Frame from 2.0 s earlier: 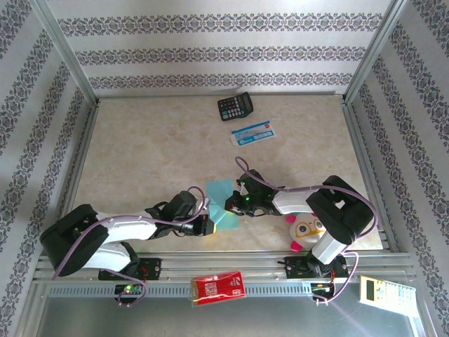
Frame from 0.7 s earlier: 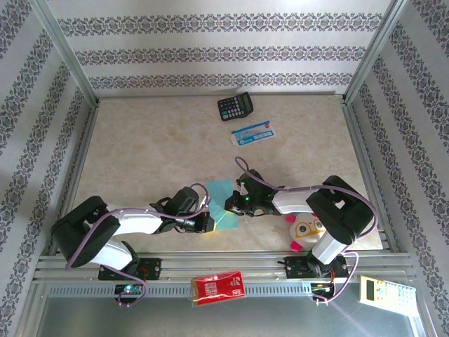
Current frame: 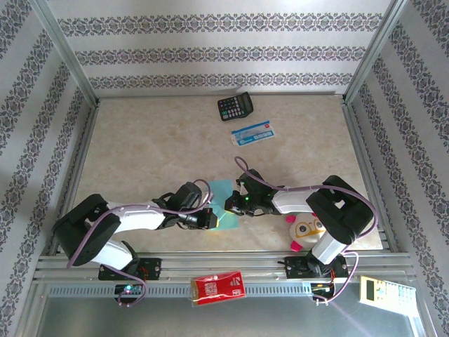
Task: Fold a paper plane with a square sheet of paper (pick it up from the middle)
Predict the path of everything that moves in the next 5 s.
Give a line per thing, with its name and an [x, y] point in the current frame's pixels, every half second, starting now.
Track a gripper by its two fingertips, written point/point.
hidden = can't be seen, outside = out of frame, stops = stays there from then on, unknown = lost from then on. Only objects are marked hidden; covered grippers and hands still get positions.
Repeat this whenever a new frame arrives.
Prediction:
robot's left gripper: [217, 224]/[218, 224] [216, 225]/[217, 225] [216, 226]/[217, 226] [216, 226]/[217, 226] [216, 226]/[216, 226] [216, 226]/[216, 226] [215, 226]/[216, 226] [215, 220]/[218, 220] [219, 204]/[219, 204] [214, 208]/[214, 208] [214, 208]/[214, 208]
robot's right gripper: [226, 209]/[226, 209] [226, 208]/[226, 209] [221, 212]/[222, 212] [219, 217]/[219, 217] [220, 217]/[220, 217] [227, 208]/[227, 208] [233, 200]/[233, 200] [239, 188]/[241, 189] [240, 199]/[247, 200] [231, 222]/[240, 223] [228, 223]/[236, 225]

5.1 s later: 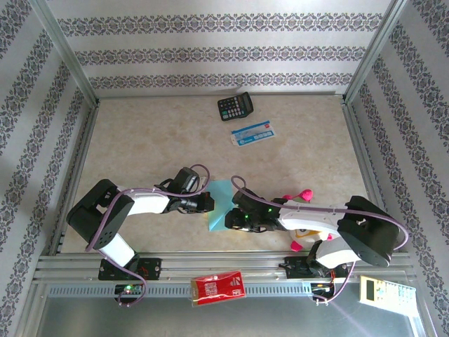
light blue paper sheet: [221, 205] [221, 205] [221, 204] [221, 204] [221, 205] [220, 205] [226, 197] [243, 185] [224, 203] [219, 204] [220, 202]
robot's left gripper: [214, 208]/[214, 208] [214, 208]/[214, 208] [214, 208]/[214, 208] [214, 208]/[214, 208] [214, 208]/[214, 208] [213, 209]/[215, 209] [209, 186]/[216, 185] [186, 184]/[194, 182] [184, 192]/[191, 189] [203, 189]/[205, 187] [210, 193]/[212, 191]
robot's right gripper: [228, 223]/[237, 225] [224, 222]/[233, 223] [221, 217]/[231, 218] [221, 212]/[231, 213] [223, 219]/[229, 220] [231, 217]/[231, 217] [242, 205]/[242, 205] [235, 200]/[235, 200] [217, 221]/[217, 221] [212, 222]/[214, 221] [212, 221]/[215, 219]

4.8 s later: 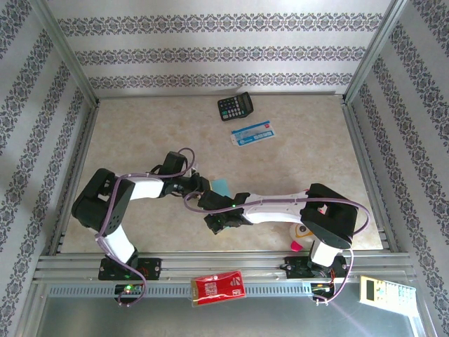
robot's right gripper: [213, 222]/[215, 220] [213, 221]/[217, 218] [215, 218]/[217, 217] [211, 215]/[211, 215] [214, 214]/[214, 214] [212, 213]/[212, 213] [217, 206]/[217, 206] [222, 205]/[222, 205] stops

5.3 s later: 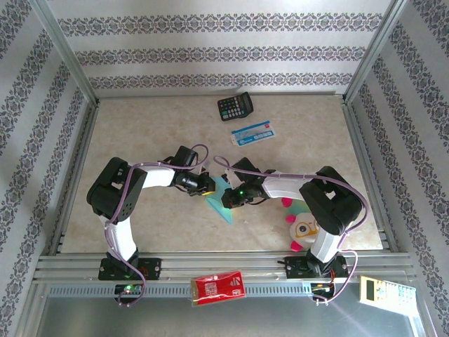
robot's left gripper: [215, 192]/[216, 191] [215, 192]/[216, 191] [215, 192]/[216, 191] [215, 192]/[216, 191] [215, 192]/[216, 191] [215, 192]/[216, 191] [215, 192]/[216, 191] [213, 188]/[217, 187] [200, 177]/[204, 175] [213, 207]/[214, 207] [227, 213]/[227, 213]
robot's right gripper: [224, 204]/[224, 204] [224, 204]/[224, 204] [226, 204]/[226, 204] [225, 202]/[225, 202] [225, 203]/[225, 203] [225, 203]/[225, 203] [225, 204]/[225, 204] [225, 204]/[226, 204] [224, 199]/[224, 199] [223, 195]/[223, 195] [223, 195]/[223, 195]

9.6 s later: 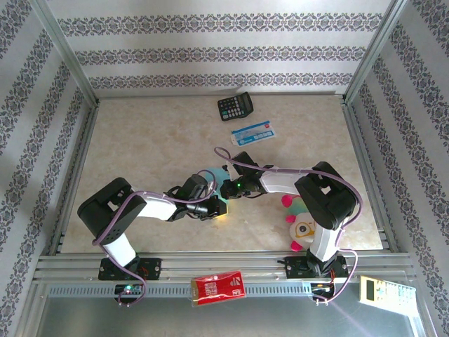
robot's left gripper: [226, 213]/[228, 212] [212, 195]/[214, 194] [216, 180]/[218, 179] [217, 183]/[219, 182] stops

